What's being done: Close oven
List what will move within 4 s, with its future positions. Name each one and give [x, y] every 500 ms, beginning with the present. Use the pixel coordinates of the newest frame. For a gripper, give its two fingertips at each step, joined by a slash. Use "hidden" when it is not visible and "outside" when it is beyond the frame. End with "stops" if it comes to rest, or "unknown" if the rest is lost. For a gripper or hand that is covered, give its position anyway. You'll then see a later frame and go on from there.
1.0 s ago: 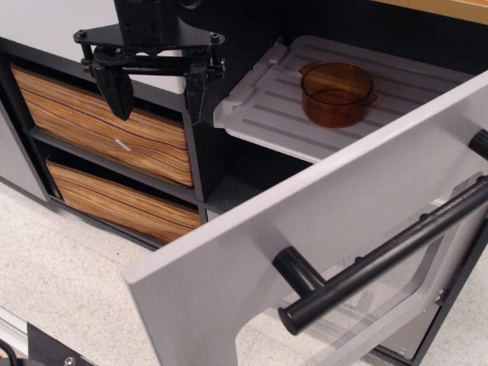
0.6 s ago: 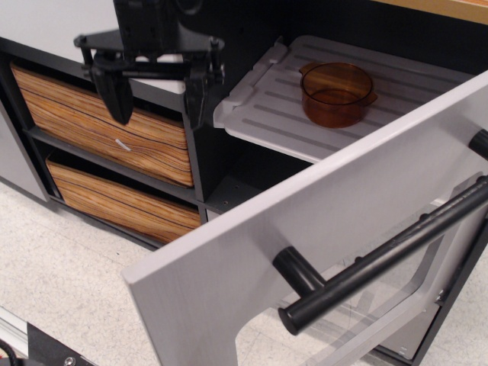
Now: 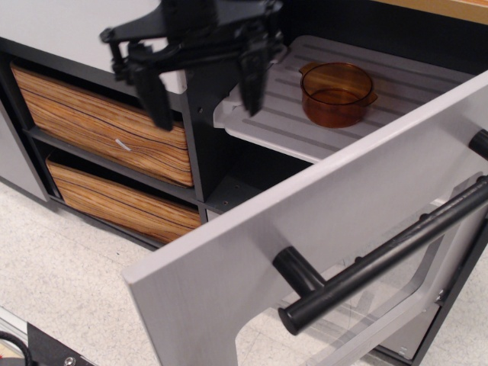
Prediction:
gray oven door with black handle: [328, 263] [328, 263] [328, 263] [328, 263] [326, 261] [295, 196] [300, 151] [313, 137] [326, 131]
black robot gripper: [166, 129]/[253, 115] [243, 112]/[346, 80] [323, 131]/[426, 84] [388, 196]/[474, 144] [367, 239]/[451, 195] [290, 169]/[372, 127] [263, 203]/[348, 175] [273, 205]/[346, 188] [284, 191]/[348, 174]

